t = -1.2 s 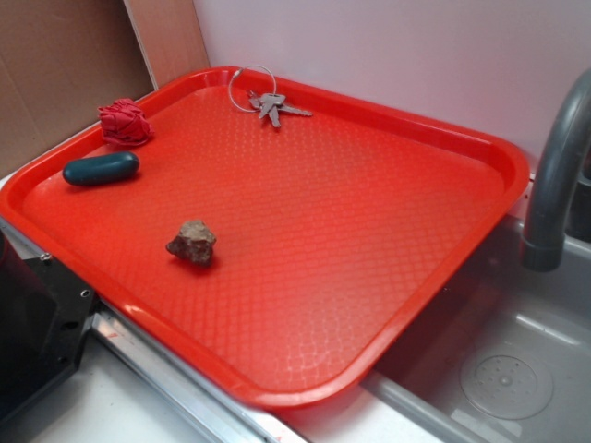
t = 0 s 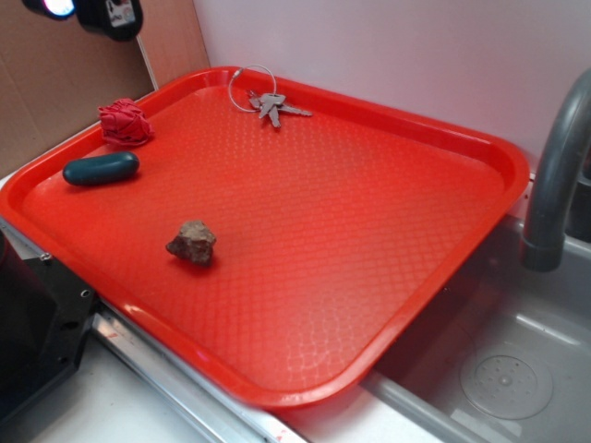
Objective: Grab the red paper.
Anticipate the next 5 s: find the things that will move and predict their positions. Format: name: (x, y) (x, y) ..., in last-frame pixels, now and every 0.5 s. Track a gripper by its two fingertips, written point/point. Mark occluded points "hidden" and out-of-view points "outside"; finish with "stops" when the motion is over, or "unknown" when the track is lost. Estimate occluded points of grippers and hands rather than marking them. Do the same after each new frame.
crumpled red paper: (125, 123) (125, 123) (125, 123) (125, 123) (126, 122) (130, 118) (135, 114) stops
black robot gripper: (61, 14)/(98, 30) (71, 66)/(116, 62) (85, 104)/(134, 84) (117, 116)/(166, 99) (143, 127)/(191, 116) (149, 135)/(197, 126) (134, 140)/(182, 131) (108, 141)/(159, 130) (86, 138)/(137, 125) (110, 132)/(159, 122) (115, 130)/(162, 121)

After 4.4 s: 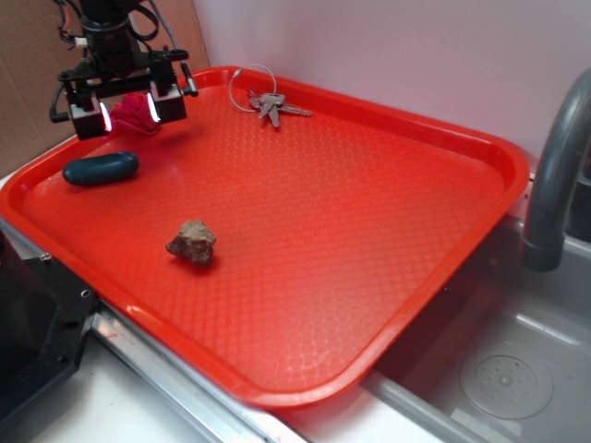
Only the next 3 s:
crumpled red paper: (135, 113) (138, 112) (141, 110) (140, 106) (136, 104) (145, 110) (147, 110)
black robot gripper: (109, 132)/(158, 123) (114, 130)/(162, 121) (118, 129)/(165, 119) (119, 124)/(165, 114) (117, 115)/(156, 106) (132, 116)/(159, 111) (134, 114)/(158, 110)

